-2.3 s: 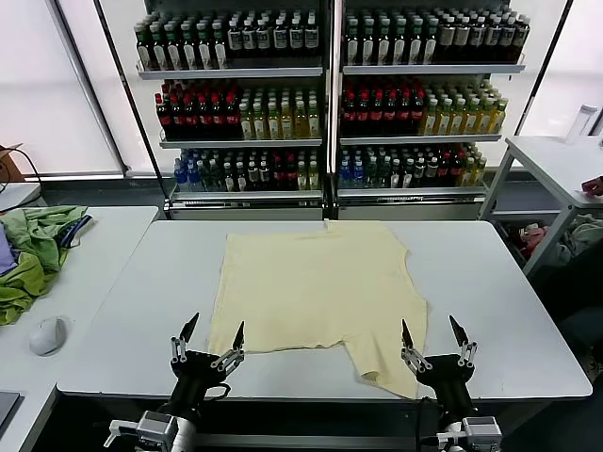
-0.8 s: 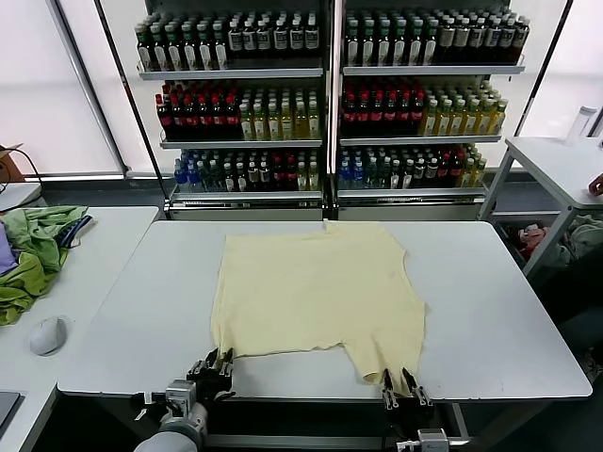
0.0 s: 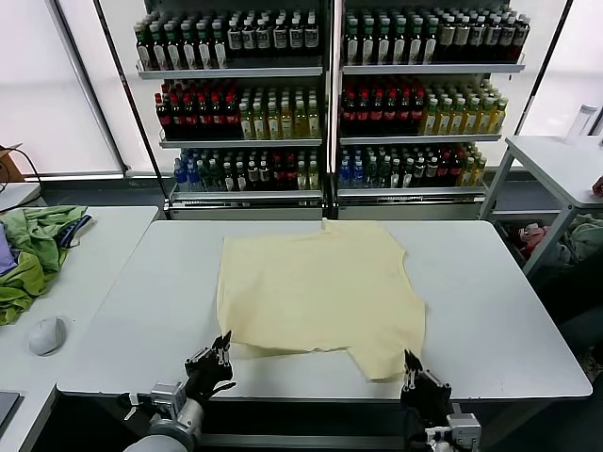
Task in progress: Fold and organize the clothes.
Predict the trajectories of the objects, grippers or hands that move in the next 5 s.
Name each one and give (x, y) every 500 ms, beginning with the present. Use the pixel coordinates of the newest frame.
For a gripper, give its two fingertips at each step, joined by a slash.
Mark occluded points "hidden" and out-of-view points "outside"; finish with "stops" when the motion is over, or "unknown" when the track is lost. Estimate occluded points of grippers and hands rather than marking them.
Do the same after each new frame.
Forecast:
pale yellow T-shirt: (323, 295) (319, 285) (318, 276) (317, 269) (317, 269) (317, 268) (317, 269) (317, 269) (318, 278) (317, 300) (316, 317)
robot's left gripper: (228, 335)/(230, 335) (232, 315)/(235, 315) (235, 295)/(237, 295) (234, 284)/(237, 284) (236, 284)/(245, 285) (217, 298)/(247, 299) (214, 305)/(243, 305) (226, 307)/(236, 307) (223, 311)/(226, 311) (214, 341)/(217, 341) (185, 356)/(202, 357)
robot's right gripper: (411, 340)/(407, 341) (412, 301)/(408, 302) (409, 276)/(406, 276) (396, 261)/(393, 262) (392, 264)/(378, 268) (422, 286)/(388, 293) (418, 303)/(393, 305) (408, 305)/(402, 305) (411, 316)/(409, 316) (421, 350)/(418, 351) (439, 342)/(418, 346)

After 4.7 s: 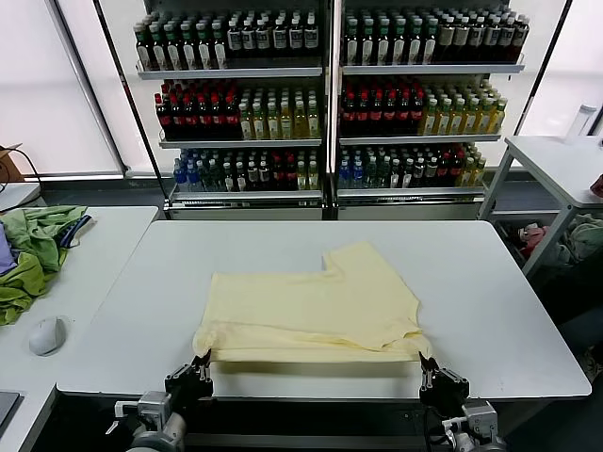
pale yellow T-shirt: (317, 312) (315, 321) (315, 323) (315, 323) (315, 323) (315, 323) (314, 324) (314, 325) (316, 329) (317, 341) (313, 344)
robot's left gripper: (206, 353)/(210, 353) (173, 348)/(199, 351) (171, 322)/(210, 326) (193, 295)/(227, 299) (199, 282)/(231, 285) (207, 285)/(232, 287) (220, 291)/(226, 291) (225, 286)/(227, 286) (226, 290)/(228, 290) (226, 315)/(227, 315) (226, 325)/(233, 326)
robot's right gripper: (424, 355)/(419, 356) (447, 328)/(416, 334) (428, 291)/(390, 296) (401, 262)/(369, 265) (389, 251)/(360, 253) (378, 261)/(358, 261) (367, 265)/(364, 265) (370, 254)/(368, 254) (389, 259)/(387, 259) (401, 293)/(399, 293) (401, 314)/(391, 315)

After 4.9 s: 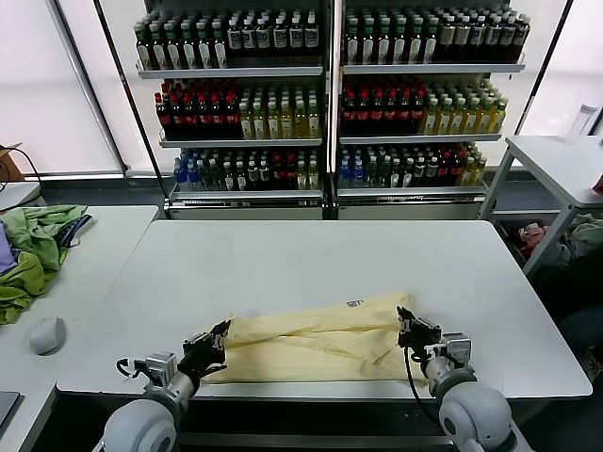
pale yellow T-shirt: (314, 344) (311, 344) (308, 344) (298, 342) (257, 333) (228, 326) (244, 328) (256, 331) stops
robot's left gripper: (227, 324)/(230, 324) (203, 325)/(228, 327) (199, 339)/(228, 341) (211, 343)/(217, 343) (150, 310)/(153, 310) (157, 282)/(160, 281) (235, 286)/(237, 285) (274, 300)/(285, 299) (229, 296)/(259, 295) (196, 309)/(229, 309) (204, 319)/(233, 321)
robot's right gripper: (400, 312)/(394, 312) (411, 319)/(383, 323) (419, 318)/(382, 323) (422, 312)/(385, 317) (424, 306)/(387, 311) (427, 304)/(390, 309) (429, 303)/(393, 308) (427, 303)/(391, 308) (421, 304)/(384, 310) (423, 307)/(386, 312) (427, 308)/(390, 313)

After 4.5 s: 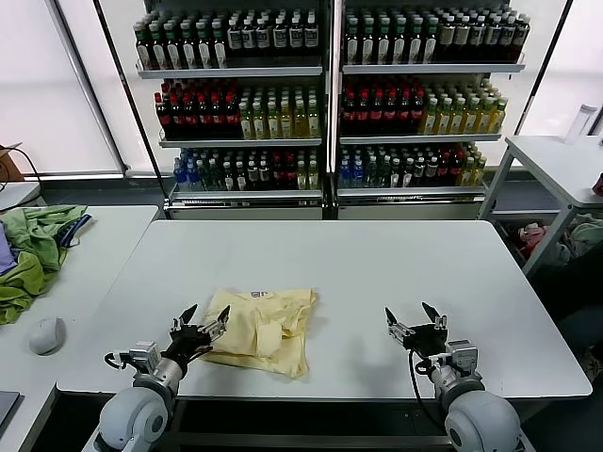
pale yellow T-shirt: (256, 331) (252, 329) (249, 327) (245, 326) (144, 292) (140, 294) (207, 306) (254, 313) (254, 313) (254, 312) (262, 309)
robot's left gripper: (196, 309)/(229, 309) (204, 319)/(233, 321) (221, 325)/(230, 323) (214, 306)/(216, 305) (118, 262)/(119, 260) (151, 264)/(154, 264) (256, 293)/(258, 293) (305, 302)/(318, 309) (249, 284)/(281, 295) (190, 283)/(227, 287) (176, 289)/(214, 290)
robot's right gripper: (423, 307)/(386, 312) (427, 308)/(390, 313) (427, 308)/(390, 313) (428, 306)/(391, 311) (424, 300)/(387, 306) (422, 296)/(385, 302) (427, 295)/(389, 301) (419, 293)/(382, 298) (358, 295)/(324, 300) (312, 297)/(286, 297) (307, 290)/(300, 290)

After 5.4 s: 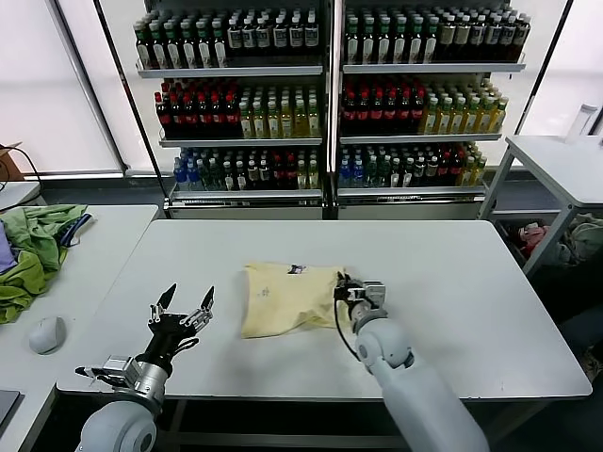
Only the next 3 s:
pale yellow T-shirt: (294, 299) (348, 281) stops
robot's left gripper: (175, 289)/(213, 291) (180, 288)/(218, 290) (186, 290)/(223, 294) (191, 295)/(229, 298) stops
robot's right gripper: (336, 276)/(333, 276) (394, 254)/(387, 255) (429, 251)/(401, 256) (457, 270)/(417, 275) (463, 269)/(421, 274) stops

